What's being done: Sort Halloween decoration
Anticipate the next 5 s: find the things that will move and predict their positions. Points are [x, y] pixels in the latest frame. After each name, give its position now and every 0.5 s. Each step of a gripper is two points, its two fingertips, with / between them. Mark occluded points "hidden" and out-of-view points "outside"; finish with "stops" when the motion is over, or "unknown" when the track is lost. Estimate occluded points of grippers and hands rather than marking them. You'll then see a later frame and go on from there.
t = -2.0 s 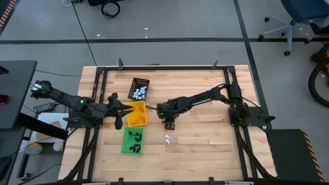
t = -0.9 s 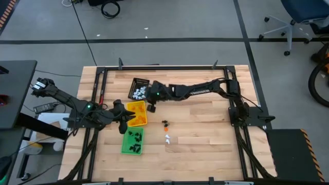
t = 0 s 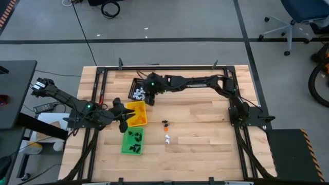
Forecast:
robot's left gripper: [135, 112]/[135, 114] [135, 110]/[136, 116] [138, 103]/[139, 109] [139, 100]/[141, 105] [139, 101]/[141, 107] [139, 103]/[141, 109] [139, 106]/[140, 112] [139, 107]/[140, 113] [139, 107]/[140, 113] [138, 107]/[139, 113] [137, 114]/[138, 119]
robot's right gripper: [142, 95]/[143, 90] [155, 123]/[155, 118] [164, 134]/[165, 128] [164, 132]/[168, 126] [166, 134]/[169, 129] [161, 135]/[162, 129] [157, 139]/[157, 132] [158, 138]/[158, 132] [158, 137]/[158, 133] [158, 134]/[158, 131] [151, 125]/[151, 122]

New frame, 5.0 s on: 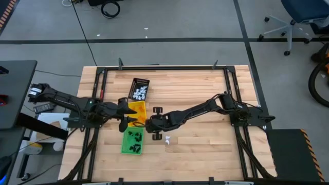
robot's left gripper: [137, 114]/[138, 119] [135, 116]/[136, 122] [134, 122]/[134, 128] [135, 120]/[135, 126] stops
robot's right gripper: [151, 125]/[151, 122] [141, 119]/[141, 115] [134, 118]/[134, 113] [138, 115]/[138, 109] [155, 115]/[156, 110] [163, 121]/[163, 116] [163, 125]/[163, 119] [163, 123]/[163, 120] [160, 124]/[160, 123] [154, 131]/[154, 130] [145, 137]/[145, 135]

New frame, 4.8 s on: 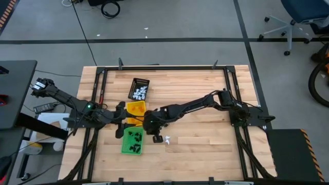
black bat decoration: [167, 125] [167, 125] [167, 125] [167, 125] hidden hidden hidden [141, 135] [137, 138] [134, 140] [132, 142]
robot's right gripper: [148, 135]/[148, 133] [143, 138]/[142, 137] [134, 138]/[133, 134] [144, 133]/[143, 128] [166, 127]/[165, 122] [168, 127]/[168, 123] [165, 127]/[165, 126] [145, 136]/[144, 135] [136, 139]/[135, 136] [150, 140]/[148, 135] [164, 142]/[164, 135]

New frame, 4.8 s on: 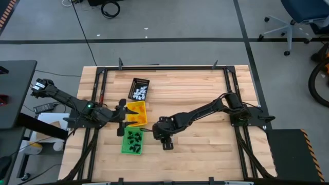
robot's left gripper: [138, 115]/[138, 122] [139, 112]/[139, 118] [140, 105]/[141, 112] [141, 106]/[141, 112] [142, 116]/[141, 123] [142, 109]/[142, 116] [142, 108]/[142, 115] [142, 108]/[142, 115] [141, 117]/[140, 124] [137, 120]/[137, 126] [137, 126]/[136, 132]
robot's right gripper: [161, 141]/[160, 135] [167, 143]/[167, 136] [167, 145]/[169, 138] [164, 143]/[167, 136] [166, 145]/[170, 138] [166, 146]/[169, 139] [166, 144]/[169, 139] [166, 142]/[167, 140] [160, 140]/[161, 138] [155, 115]/[155, 113] [142, 94]/[143, 92]

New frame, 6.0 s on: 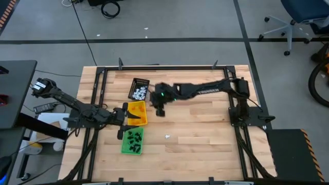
robot's left gripper: [140, 119]/[139, 126] [140, 117]/[140, 124] [140, 116]/[140, 122] [141, 115]/[140, 122] [141, 112]/[141, 119] [141, 112]/[141, 118] [141, 112]/[141, 119] [137, 111]/[137, 117] [136, 110]/[136, 116] [135, 103]/[136, 109] [135, 105]/[136, 111]
robot's right gripper: [149, 104]/[149, 100] [158, 131]/[157, 126] [158, 135]/[157, 125] [160, 142]/[157, 133] [166, 140]/[164, 133] [165, 140]/[164, 136] [163, 132]/[162, 130] [146, 109]/[146, 107] [134, 93]/[134, 91] [133, 89]/[135, 86] [134, 87]/[135, 84]

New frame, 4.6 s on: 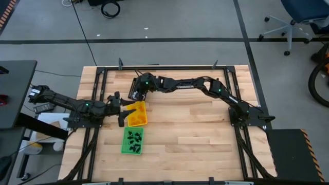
robot's left gripper: [135, 103]/[136, 109] [135, 105]/[136, 111] [131, 103]/[131, 109] [131, 105]/[131, 111] [131, 107]/[131, 113] [131, 111]/[130, 117] stops
robot's right gripper: [133, 88]/[135, 85] [133, 88]/[135, 84] [143, 84]/[144, 81] [162, 88]/[164, 84] [173, 92]/[175, 89] [184, 89]/[186, 86] [191, 90]/[192, 87] [193, 94]/[194, 91] [197, 87]/[198, 85] [204, 84]/[203, 82] [205, 85]/[205, 84]

